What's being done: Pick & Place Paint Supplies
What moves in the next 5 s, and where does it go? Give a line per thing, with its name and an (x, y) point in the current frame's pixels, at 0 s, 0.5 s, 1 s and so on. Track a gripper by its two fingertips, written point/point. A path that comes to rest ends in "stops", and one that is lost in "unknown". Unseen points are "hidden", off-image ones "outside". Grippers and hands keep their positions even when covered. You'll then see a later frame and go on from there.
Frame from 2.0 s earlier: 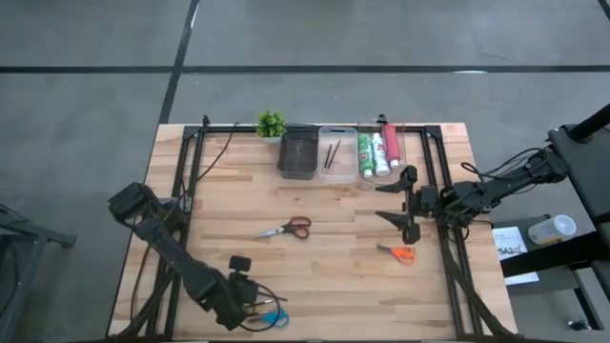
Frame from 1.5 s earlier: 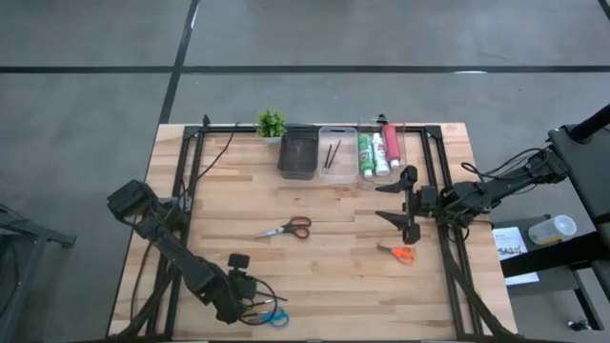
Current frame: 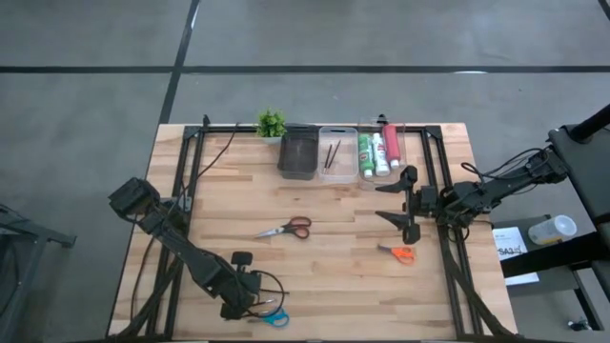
thin black paintbrush: (266, 291) (268, 287) (270, 278) (270, 265) (269, 263) (269, 261) (270, 261) (270, 260) (276, 247) (297, 205) (314, 162)
robot's left gripper: (249, 286)/(249, 287) (251, 284)/(251, 286) (256, 278)/(257, 279) (260, 274)/(261, 275) (262, 274)/(263, 275) (263, 275)/(264, 275) (263, 275)/(265, 276) (263, 276)/(265, 276) (273, 261)/(274, 261) (292, 212)/(294, 212) (320, 173)/(321, 173)

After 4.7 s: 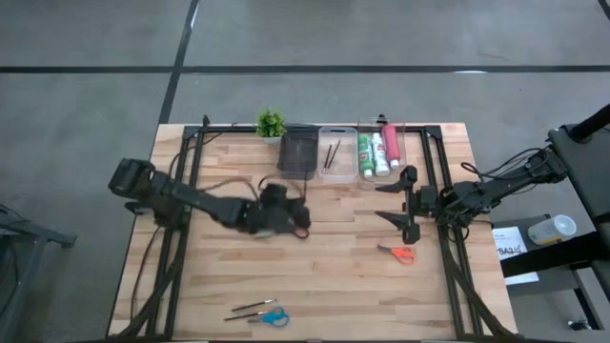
thin black paintbrush: (305, 189) (320, 145) (336, 137) (336, 146) (336, 155) stops
robot's left gripper: (305, 197)/(306, 198) (322, 161)/(323, 161) (335, 153)/(336, 154) (334, 158)/(335, 158) (332, 158)/(335, 158) (332, 158)/(336, 158) (338, 159)/(342, 160) (324, 174)/(328, 177) (304, 211)/(307, 217) (275, 267)/(277, 274) (251, 292)/(254, 298)

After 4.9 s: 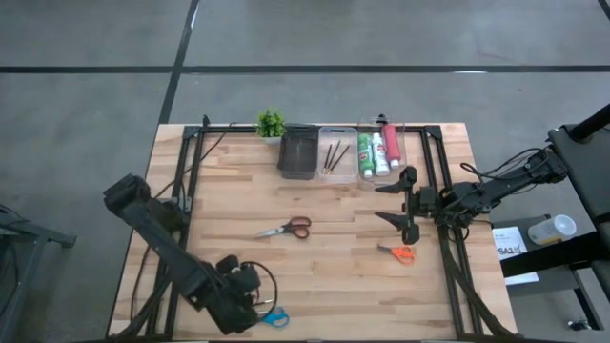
black paintbrush with silver ferrule: (254, 305) (254, 305) (254, 305) (254, 305) (254, 305) (254, 305) (254, 305) (254, 305) (253, 302) (251, 294) (249, 286)
robot's left gripper: (253, 290)/(255, 297) (255, 296)/(258, 302) (257, 294)/(259, 301) (263, 301)/(264, 309) (257, 303)/(259, 309) (255, 303)/(257, 309) (254, 303)/(256, 309) (253, 300)/(254, 306) (252, 293)/(253, 298) (250, 281)/(251, 287) (246, 276)/(248, 282)

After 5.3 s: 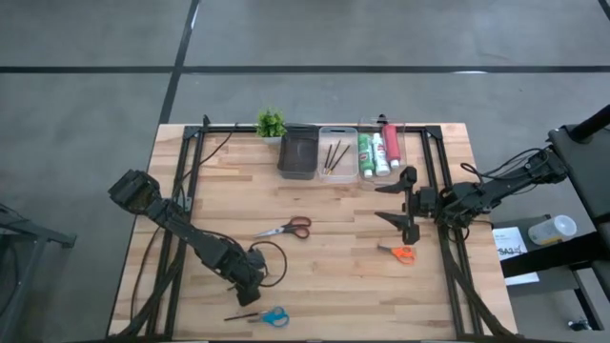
black paintbrush with silver ferrule: (248, 281) (247, 279) (245, 276) (241, 272) (238, 268) stops
robot's left gripper: (248, 275)/(250, 281) (246, 275)/(249, 280) (236, 266)/(238, 272) (235, 260)/(237, 266) (237, 260)/(239, 266) (239, 262)/(240, 265) stops

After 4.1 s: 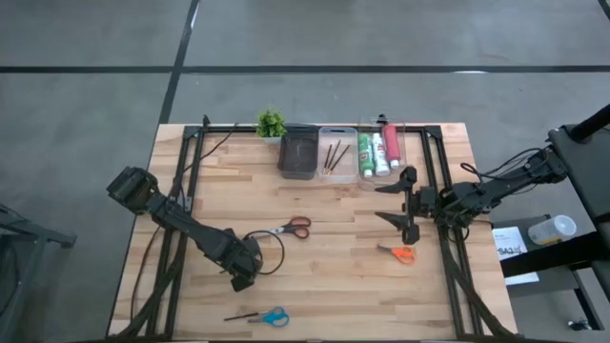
robot's left gripper: (240, 262)/(240, 262) (241, 263)/(241, 264) (243, 265)/(243, 265) (251, 269)/(251, 270) (251, 259)/(252, 266) (249, 259)/(250, 266) (249, 258)/(251, 265) (253, 258)/(255, 264) (259, 260)/(262, 266) (255, 261)/(257, 268) (251, 265)/(252, 271)

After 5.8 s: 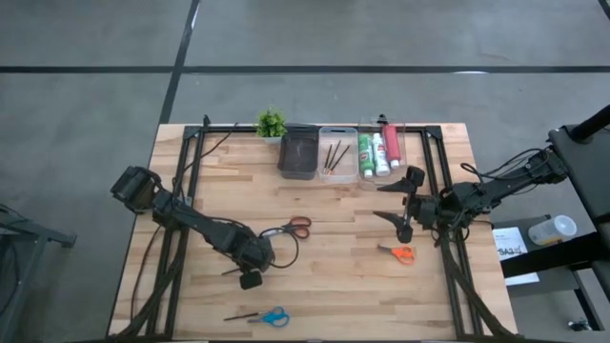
black paintbrush with silver ferrule: (243, 268) (243, 268) (241, 268) (239, 269) (240, 269) (240, 270) (245, 270) (258, 269) (278, 261) (291, 232) (305, 203)
robot's left gripper: (248, 267)/(249, 268) (249, 265)/(250, 267) (250, 265)/(250, 266) (248, 264)/(248, 266) (248, 264)/(249, 266) (249, 264)/(249, 266) (254, 265)/(255, 267) (266, 264)/(267, 266) (288, 263)/(288, 265) (303, 235)/(304, 236) (329, 198)/(330, 199)

